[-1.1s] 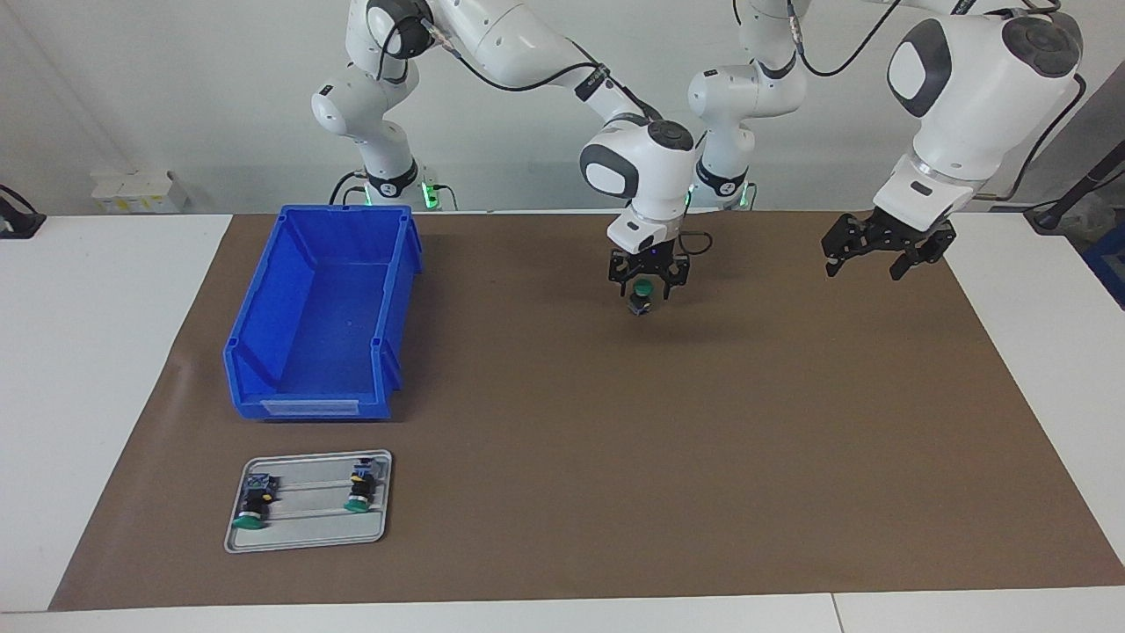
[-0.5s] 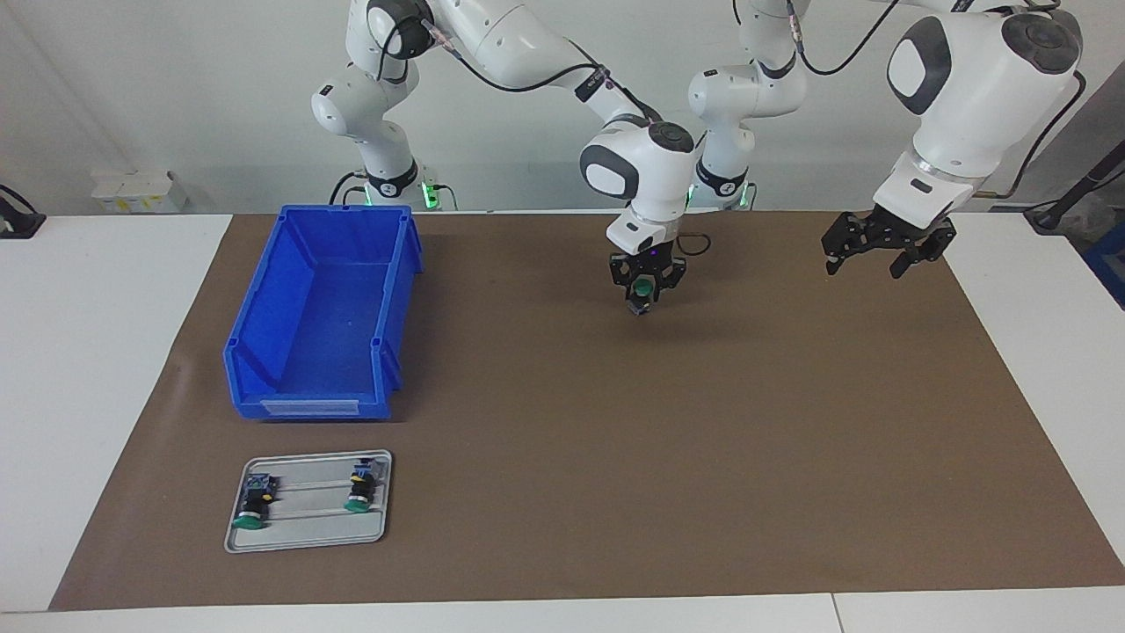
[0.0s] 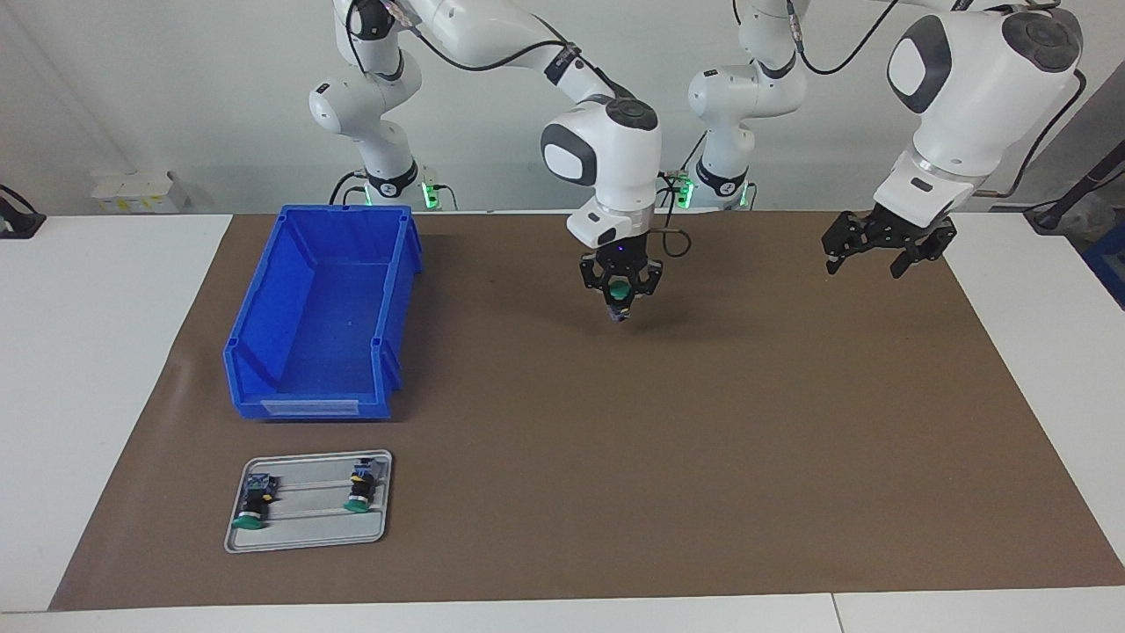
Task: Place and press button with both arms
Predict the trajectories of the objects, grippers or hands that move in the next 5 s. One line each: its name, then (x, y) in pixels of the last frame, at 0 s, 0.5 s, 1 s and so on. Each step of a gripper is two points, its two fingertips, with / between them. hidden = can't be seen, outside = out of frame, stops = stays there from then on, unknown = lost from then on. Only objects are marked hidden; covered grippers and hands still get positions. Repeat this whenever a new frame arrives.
green push button: (619, 301) (528, 296) (448, 297) (336, 318) (320, 339) (322, 353) (323, 368) stops
robot's right gripper: (614, 303)/(633, 305) (530, 298)/(550, 303) (409, 296)/(430, 299) (321, 324)/(344, 321) (314, 359)/(335, 354) (316, 376)/(336, 370) (306, 379)/(341, 369) (289, 368)/(342, 365) (263, 311)/(319, 314) (215, 257)/(276, 262) (228, 247)/(289, 251)

